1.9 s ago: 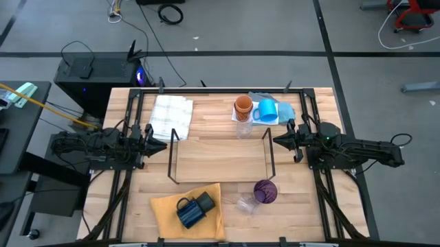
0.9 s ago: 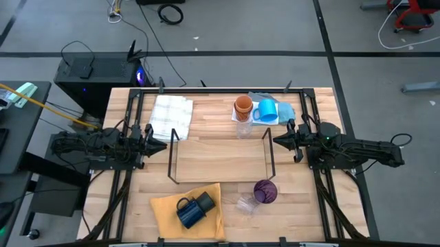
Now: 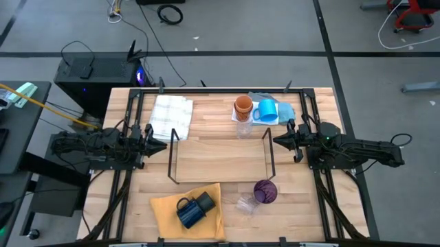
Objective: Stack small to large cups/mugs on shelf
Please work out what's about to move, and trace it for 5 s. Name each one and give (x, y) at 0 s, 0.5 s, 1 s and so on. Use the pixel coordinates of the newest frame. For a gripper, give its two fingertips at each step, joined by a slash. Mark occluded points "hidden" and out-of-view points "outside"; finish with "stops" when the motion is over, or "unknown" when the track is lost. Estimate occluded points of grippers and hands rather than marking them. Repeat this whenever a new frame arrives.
robot's left gripper: (168, 146)/(167, 148) (168, 146)/(167, 148) (168, 146)/(167, 148) (167, 146)/(167, 148) (165, 143)/(165, 145) (149, 116)/(149, 119) (173, 98)/(174, 102) (206, 88)/(207, 92) (219, 88)/(220, 92) stops
robot's right gripper: (273, 140)/(273, 138) (274, 139)/(273, 138) (275, 116)/(275, 115) (261, 78)/(261, 77) (251, 66)/(251, 64) (251, 66)/(250, 64) (262, 62)/(262, 61) (280, 81)/(280, 79) (287, 85)/(287, 83) (284, 82)/(283, 80) (282, 100)/(281, 97)

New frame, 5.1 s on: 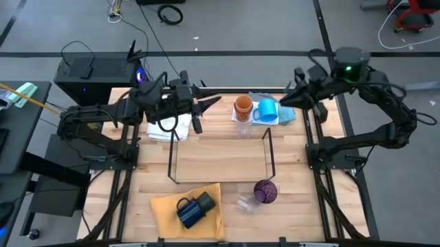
robot's right gripper: (279, 106)/(278, 103) (270, 111)/(268, 108) (250, 96)/(251, 94) (248, 98)/(250, 97) (244, 95)/(250, 91) (242, 100)/(249, 96) (243, 100)/(247, 97) (245, 103)/(249, 100) (247, 102)/(247, 101) (246, 99)/(246, 99) (248, 98)/(248, 97)

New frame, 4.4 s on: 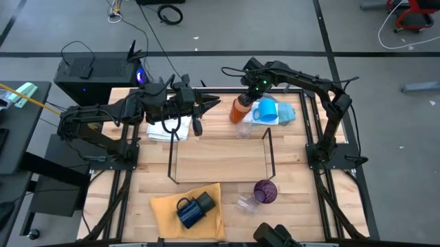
peach plastic cup: (241, 108) (242, 106) (243, 104) (245, 104) (244, 104) (244, 101) (244, 98) (245, 94) (245, 93) (242, 114) (246, 123)
robot's right gripper: (246, 101)/(247, 101) (246, 98)/(246, 98) (249, 97)/(249, 96) (248, 97)/(251, 95) (251, 95)/(251, 94) (251, 93)/(251, 93) (253, 89)/(253, 89) (252, 84)/(252, 84) (253, 81)/(253, 81) (246, 107)/(246, 107) (249, 114)/(249, 114)

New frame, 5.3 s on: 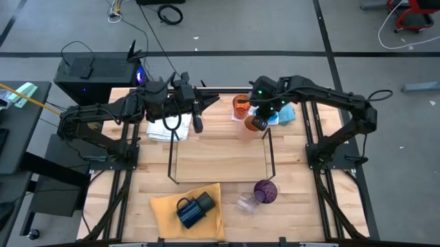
peach plastic cup: (249, 128) (251, 134) (253, 138) (255, 140) stops
robot's right gripper: (255, 119)/(255, 119) (253, 126)/(253, 126) (256, 126)/(256, 126) (258, 129)/(258, 129) (257, 131)/(258, 129) (257, 132)/(258, 130) (254, 130)/(256, 128) (255, 131)/(256, 129) (252, 127)/(252, 124) (255, 142)/(255, 139) (257, 134)/(257, 130)

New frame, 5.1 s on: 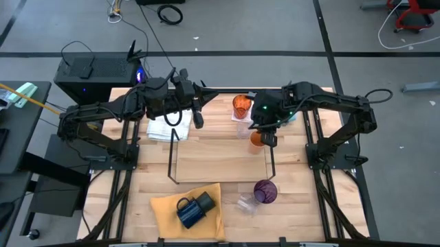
robot's left gripper: (217, 91)/(218, 93) (217, 91)/(218, 93) (222, 82)/(223, 83) (238, 77)/(240, 78) (237, 82)/(240, 85) (234, 98)/(240, 103) (237, 98)/(243, 103) (234, 97)/(240, 102) (237, 95)/(242, 102) (244, 95)/(249, 101) (235, 90)/(241, 98)
robot's right gripper: (257, 134)/(257, 130) (255, 130)/(255, 126) (256, 124)/(257, 121) (259, 121)/(260, 117) (259, 127)/(260, 124) stops

